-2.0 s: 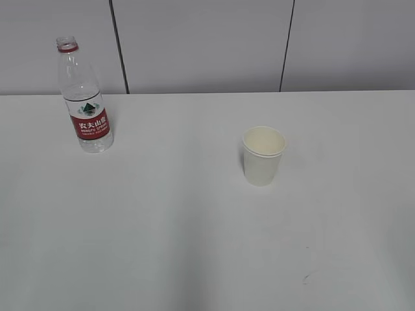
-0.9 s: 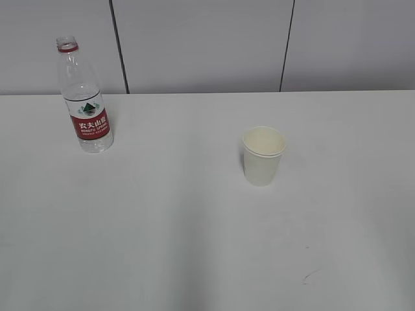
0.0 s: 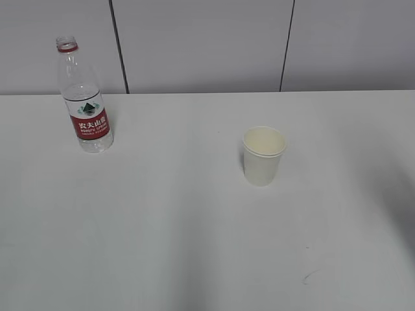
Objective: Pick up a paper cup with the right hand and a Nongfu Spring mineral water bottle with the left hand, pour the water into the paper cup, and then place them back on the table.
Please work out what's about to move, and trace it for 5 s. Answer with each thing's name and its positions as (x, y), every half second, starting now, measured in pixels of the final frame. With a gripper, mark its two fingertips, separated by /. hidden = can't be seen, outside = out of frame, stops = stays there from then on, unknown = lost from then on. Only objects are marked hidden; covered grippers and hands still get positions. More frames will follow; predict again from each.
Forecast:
white paper cup: (263, 155) (263, 155) (263, 155) (263, 155) (263, 155) (263, 155) (263, 155) (263, 155) (258, 156) (255, 157) (251, 142)
robot's right gripper: outside (407, 84)/outside (352, 141)/(387, 130) (297, 173)/(328, 153) (280, 200)/(310, 185) (271, 177)/(299, 162) (258, 169)/(285, 155) (249, 165)/(274, 153) (240, 165)/(263, 153) (241, 165)/(259, 154) (235, 130)/(253, 118)

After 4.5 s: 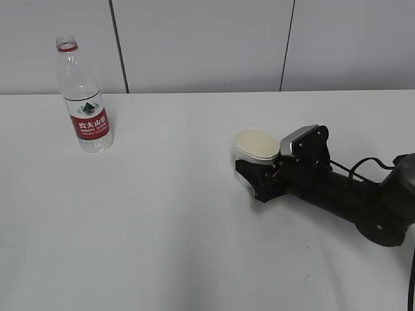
clear water bottle with red label: (85, 100) (85, 100) (85, 100) (85, 100) (85, 100) (85, 100) (85, 100) (84, 100) (86, 96) (99, 84) (112, 72)
white paper cup: (255, 157) (251, 142) (247, 127) (245, 117) (246, 116) (246, 116) (246, 117) (246, 117) (240, 119) (218, 122) (196, 126)
robot's left gripper: outside outside outside outside/(27, 82) (47, 106)/(82, 108) (63, 107)/(101, 107) (79, 108)/(113, 107) (82, 107)/(110, 107) (87, 107)/(106, 107) (93, 101)/(111, 105) (113, 68)/(129, 79)
robot's right gripper: (241, 165)/(259, 154) (234, 129)/(253, 116) (229, 128)/(246, 117) (229, 124)/(247, 113) (230, 124)/(248, 114) (230, 125)/(248, 114) (230, 125)/(248, 114) (230, 126)/(248, 115) (230, 127)/(248, 116) (224, 135)/(240, 123) (189, 128)/(204, 113)

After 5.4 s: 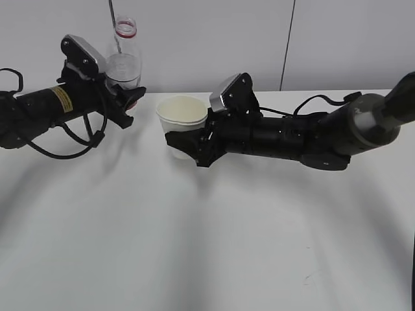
clear water bottle with red label: (123, 69) (145, 80) (143, 78) (140, 77) (136, 72) (136, 71) stops
white paper cup: (182, 126) (183, 138) (180, 131) (176, 120) (178, 121) (180, 123) (181, 124) stops
robot's left gripper: (130, 73)/(143, 87) (151, 81)/(162, 98) (146, 73)/(157, 91) (144, 68)/(155, 88) (136, 61)/(146, 80) (136, 58)/(145, 78) (136, 58)/(145, 78) (136, 53)/(144, 74) (134, 49)/(142, 70) stops
robot's right gripper: (171, 136)/(186, 121) (171, 149)/(186, 134) (167, 142)/(182, 127) (163, 128)/(177, 113) (166, 132)/(181, 117) (168, 133)/(183, 118) (169, 134)/(184, 119) (169, 134)/(184, 119) (169, 134)/(184, 119) (171, 134)/(186, 120) (170, 138)/(185, 123)

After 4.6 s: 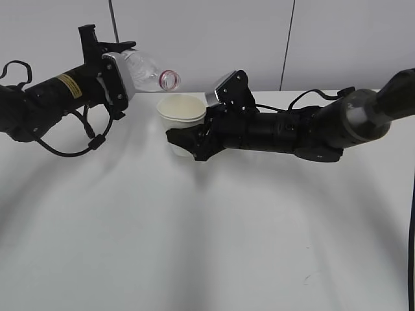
robot's right gripper: (171, 135)/(186, 120) (170, 139)/(185, 123) (170, 140)/(184, 124) (170, 140)/(185, 123) (171, 139)/(185, 122) (171, 139)/(185, 123) (171, 140)/(185, 123) (171, 140)/(185, 124) (172, 141)/(186, 124) stops

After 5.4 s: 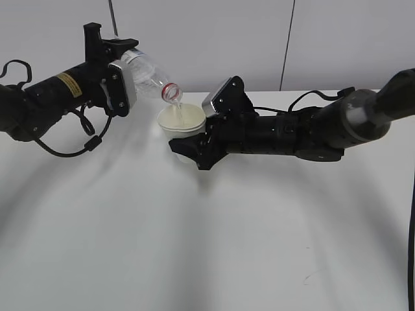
clear water bottle with red label: (139, 69) (139, 68) (139, 68) (138, 67) (135, 64) (125, 61) (121, 64) (120, 65) stops
white paper cup: (184, 132) (184, 132) (184, 132) (184, 131) (184, 130) (195, 118) (230, 96) (262, 97) (266, 111) (265, 116) (266, 117)
robot's left gripper: (137, 46)/(141, 66) (137, 45)/(141, 66) (137, 45)/(141, 66) (137, 45)/(141, 65) (132, 42)/(139, 63) (125, 54)/(141, 68) (126, 69)/(142, 77) (126, 71)/(142, 77) (125, 74)/(141, 80) stops
robot's right gripper: (174, 144)/(188, 126) (174, 144)/(188, 126) (174, 144)/(188, 127) (174, 144)/(188, 127) (174, 140)/(189, 124) (178, 126)/(195, 112) (223, 102)/(241, 91) (254, 99)/(273, 90) (253, 121)/(270, 112) (253, 123)/(270, 114) (251, 124)/(269, 114)

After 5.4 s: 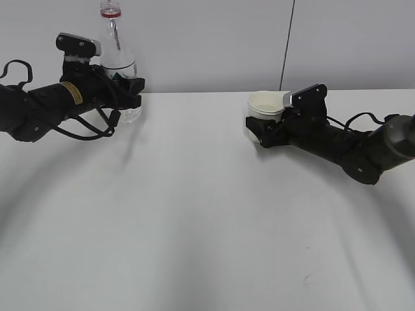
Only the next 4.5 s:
clear water bottle with red label: (120, 67) (120, 67) (120, 67) (120, 67) (120, 67) (122, 76) (126, 88) stops
robot's left gripper: (125, 75)/(141, 80) (125, 75)/(141, 80) (125, 75)/(141, 80) (125, 75)/(141, 81) (125, 75)/(141, 80) (126, 78)/(142, 82) (131, 94)/(149, 98) (129, 98)/(151, 103) (121, 113)/(144, 118) (88, 98)/(117, 104)
robot's right gripper: (251, 122)/(273, 112) (250, 123)/(271, 113) (249, 125)/(271, 114) (261, 133)/(283, 123) (267, 138)/(290, 127) (287, 109)/(312, 96) (301, 96)/(328, 84) (300, 100)/(327, 88) (300, 102)/(326, 90) (299, 104)/(326, 91)

